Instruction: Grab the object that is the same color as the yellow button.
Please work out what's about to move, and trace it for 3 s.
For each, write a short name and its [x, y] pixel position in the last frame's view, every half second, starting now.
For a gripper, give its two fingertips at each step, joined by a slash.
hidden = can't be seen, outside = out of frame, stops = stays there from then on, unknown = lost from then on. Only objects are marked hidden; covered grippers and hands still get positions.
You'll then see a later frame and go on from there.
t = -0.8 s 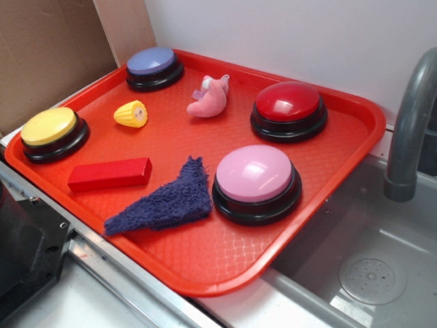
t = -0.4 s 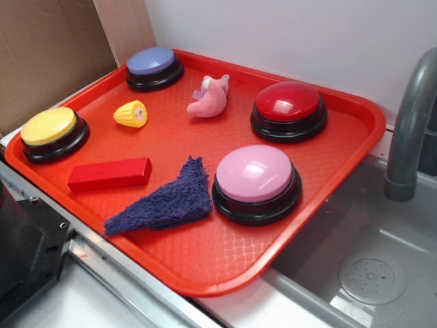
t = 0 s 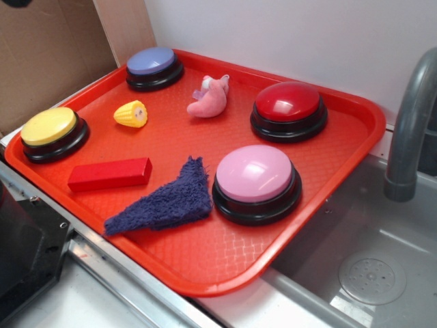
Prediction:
yellow toy corn piece: [131, 114] [131, 114] [131, 114] [131, 114] [131, 114] [124, 115] [114, 97]
robot's right gripper: outside/[29, 3] [59, 7]/[61, 41] [116, 65]/[104, 99] [120, 100]/[104, 130] [142, 104]/[128, 134] [142, 107]/[133, 128] [131, 99]/[128, 119]

